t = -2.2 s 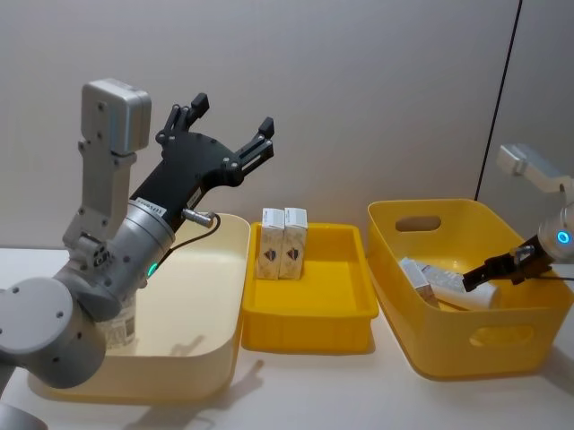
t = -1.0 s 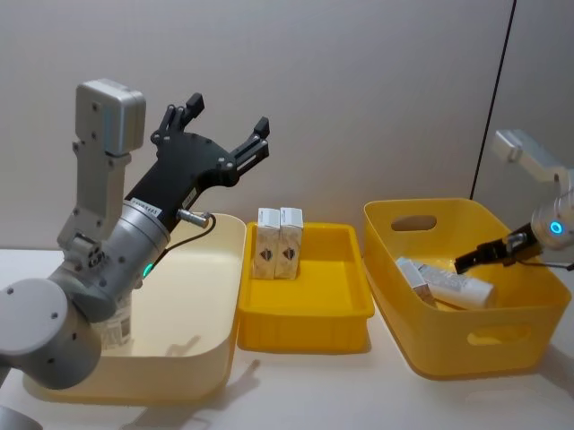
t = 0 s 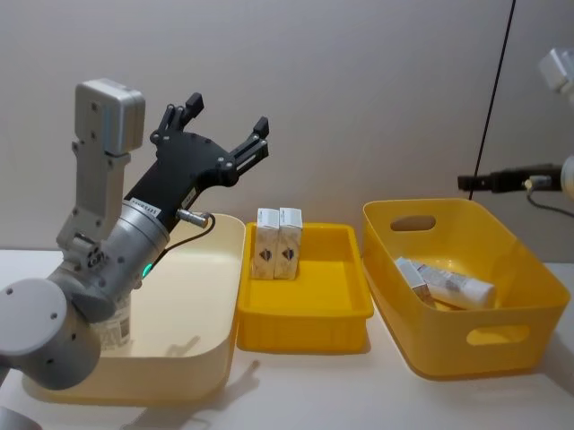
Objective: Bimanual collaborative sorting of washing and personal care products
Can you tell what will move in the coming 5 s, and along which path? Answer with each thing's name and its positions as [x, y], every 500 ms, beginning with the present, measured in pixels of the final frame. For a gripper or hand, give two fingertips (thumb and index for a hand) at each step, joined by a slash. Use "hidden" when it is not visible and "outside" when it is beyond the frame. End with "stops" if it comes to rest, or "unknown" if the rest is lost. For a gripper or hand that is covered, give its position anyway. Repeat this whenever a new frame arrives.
left gripper: [197, 96]/[264, 120] [197, 96]/[264, 120] [194, 110]/[259, 134] [177, 193]/[239, 221] [160, 275]/[221, 305] [158, 282]/[219, 312] [157, 289]/[217, 320] [156, 294]/[216, 324] stops
right gripper: [459, 183]/[477, 183] [474, 128]/[521, 119] [497, 62]/[544, 53] [525, 0]/[572, 0] outside outside outside [470, 102]/[526, 87] [439, 173]/[497, 157] [417, 237]/[474, 221] [398, 296]/[459, 279]

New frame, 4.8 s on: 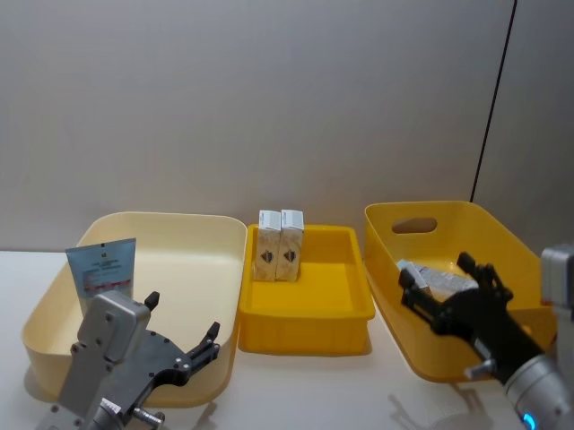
small patterned carton: [416, 285] [399, 283] [398, 283] [365, 286] [332, 290] [305, 291] [285, 293] [276, 298] [276, 296] [275, 295] [287, 285]
blue and white tube: [448, 285] [438, 282] [438, 282] [437, 282] [436, 282] [429, 253] [363, 160] [178, 290] [200, 296] [204, 297] [205, 297]
yellow basket with handle slots: [465, 289] [452, 287] stops
right gripper: [404, 274]/[464, 257] [389, 329]/[451, 313] [387, 340]/[449, 323] stops
human hand: [567, 312]/[547, 296] [548, 307]/[526, 301] [468, 228]/[456, 205] [426, 225]/[416, 204] [384, 221]/[377, 202] [413, 255]/[419, 229] [355, 166]/[371, 134] [177, 297]/[180, 246] [205, 270]/[175, 277] [269, 286]/[265, 264] [285, 297]/[260, 248]

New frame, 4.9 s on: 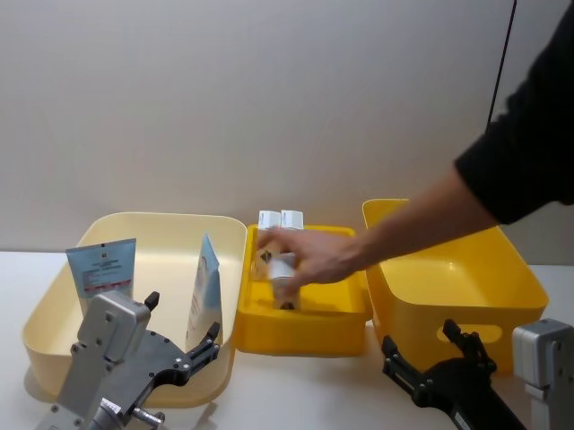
small patterned carton: [284, 285] [297, 286] [279, 288] [269, 290] [263, 292] [294, 285] [307, 287] stops
blue and white tube: [105, 295] [105, 295] [105, 295] [116, 293] stops
human hand: [281, 297]/[258, 245] [300, 297]/[267, 259] [258, 211]/[240, 193] [163, 250]/[142, 253] [213, 236]/[194, 228] [295, 281]/[269, 245] [312, 301]/[285, 258] outside outside outside outside

